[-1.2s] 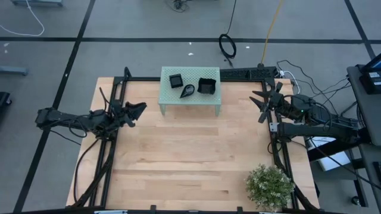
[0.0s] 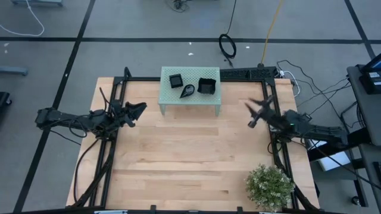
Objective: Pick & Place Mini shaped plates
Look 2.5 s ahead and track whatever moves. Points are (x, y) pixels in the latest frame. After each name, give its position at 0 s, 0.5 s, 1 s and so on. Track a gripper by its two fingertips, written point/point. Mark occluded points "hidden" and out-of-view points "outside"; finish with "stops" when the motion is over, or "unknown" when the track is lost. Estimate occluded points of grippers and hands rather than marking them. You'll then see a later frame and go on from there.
robot's right gripper: (243, 105)/(246, 101) (255, 97)/(258, 93) (253, 98)/(256, 94) (251, 99)/(254, 95) stops

